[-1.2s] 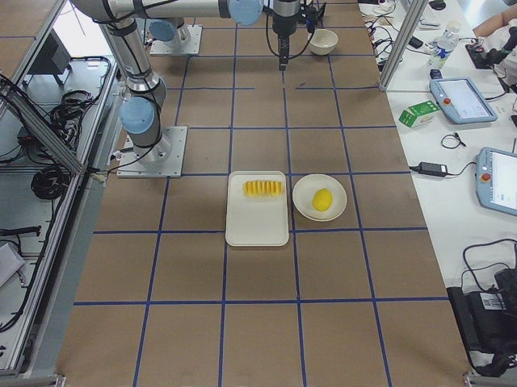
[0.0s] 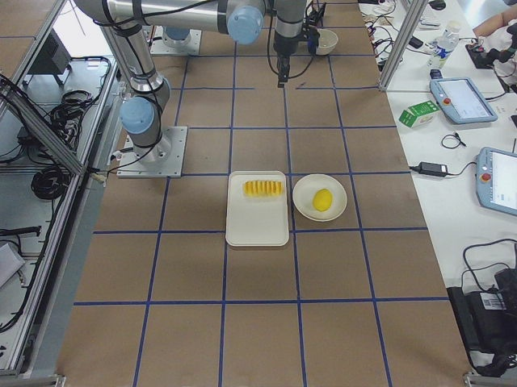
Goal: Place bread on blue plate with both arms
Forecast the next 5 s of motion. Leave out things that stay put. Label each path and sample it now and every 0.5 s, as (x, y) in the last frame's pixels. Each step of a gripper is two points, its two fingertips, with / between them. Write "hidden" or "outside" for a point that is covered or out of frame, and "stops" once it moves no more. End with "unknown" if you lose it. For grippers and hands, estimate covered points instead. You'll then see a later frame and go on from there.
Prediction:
yellow ridged bread: (263, 188) (263, 188) (263, 188) (263, 188) (267, 183) (273, 179) (279, 169) (293, 135) (298, 117) (301, 104) (303, 95)
black robot gripper: (281, 88)/(281, 81) (276, 124)/(276, 117) (271, 161)/(271, 153) (265, 197)/(265, 188) (270, 192)/(270, 184) (276, 184)/(276, 178) (283, 172)/(283, 167) (296, 138)/(296, 133) (301, 120)/(301, 115) (304, 107)/(304, 102) (305, 97)/(305, 92)

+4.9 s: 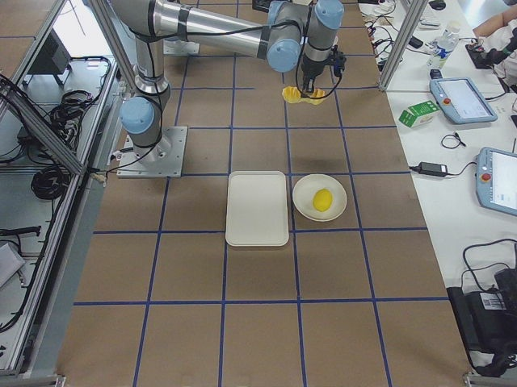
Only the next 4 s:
yellow ridged bread: (304, 95) (301, 94) (299, 92) (293, 85) (287, 76) (286, 79) stops
black robot gripper: (306, 98)/(306, 93) (304, 96)/(304, 91) (301, 95)/(301, 90) (295, 88)/(295, 83) (289, 79)/(289, 74) (288, 81)/(288, 76) (288, 84)/(288, 79) (287, 78)/(287, 73) (286, 72)/(286, 67)

